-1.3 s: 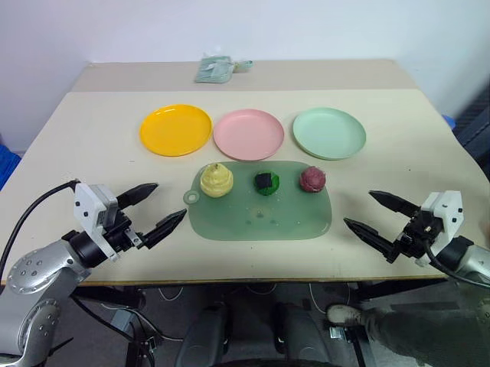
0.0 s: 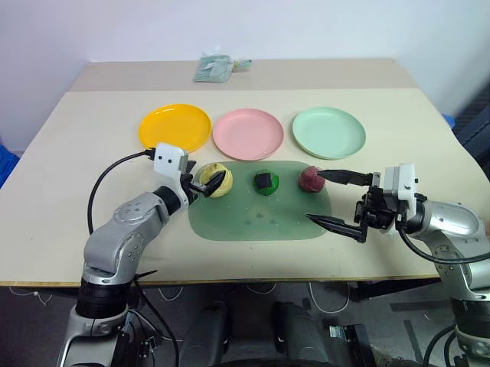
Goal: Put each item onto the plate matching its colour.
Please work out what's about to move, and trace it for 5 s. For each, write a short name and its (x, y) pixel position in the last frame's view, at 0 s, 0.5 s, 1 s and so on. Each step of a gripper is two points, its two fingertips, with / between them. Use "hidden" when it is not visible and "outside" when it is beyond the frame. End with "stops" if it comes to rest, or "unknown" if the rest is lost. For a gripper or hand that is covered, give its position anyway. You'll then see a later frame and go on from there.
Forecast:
yellow pear: (217, 180) (201, 150) (178, 129) (164, 126) (167, 127) (165, 127) (165, 127) (162, 127) (167, 127) stops
green fruit with black patch: (266, 183) (266, 183) (266, 183) (262, 183) (263, 183) (262, 183) (261, 179) (312, 102) (327, 144) (319, 141) (315, 140)
left gripper: (199, 161)/(226, 171) (189, 138)/(213, 148) (168, 118)/(191, 124) (160, 130)/(189, 136) (174, 174)/(198, 199) (174, 196)/(195, 230) (173, 195)/(196, 227) (179, 185)/(204, 216) (197, 171)/(224, 202) (188, 192)/(208, 229) (186, 204)/(202, 246)
right gripper: (316, 173)/(305, 215) (313, 163)/(299, 203) (310, 141)/(290, 177) (298, 137)/(278, 170) (278, 154)/(262, 183) (273, 172)/(258, 197) (267, 168)/(255, 186) (317, 93)/(304, 105) (325, 112)/(302, 124) (325, 134)/(304, 150) (320, 155)/(302, 170)

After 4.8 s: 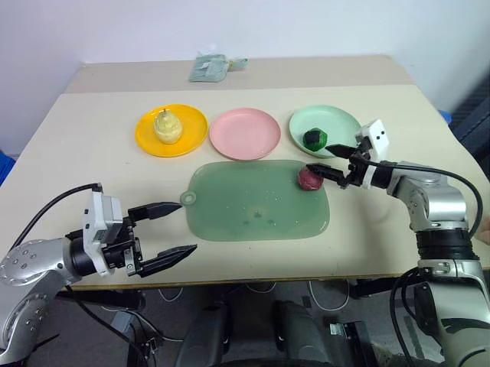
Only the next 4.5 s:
purplish red round fruit: (309, 177) (304, 175) (297, 172) (291, 170) (290, 170) (291, 171) (282, 154) (268, 138) (254, 139) (260, 131)
left gripper: (183, 205)/(198, 245) (186, 205)/(203, 246) (185, 206)/(205, 246) (184, 207)/(206, 246) (184, 208)/(204, 246) (184, 209)/(206, 247) (182, 207)/(205, 244) (173, 199)/(201, 232) (145, 174)/(184, 196) (145, 177)/(181, 200)
right gripper: (325, 148)/(305, 165) (315, 155)/(299, 169) (306, 157)/(294, 169) (299, 157)/(288, 169) (296, 156)/(280, 174) (289, 155)/(274, 174) (278, 137)/(265, 153) (266, 119)/(252, 132) (265, 105)/(240, 122) (312, 129)/(294, 151)

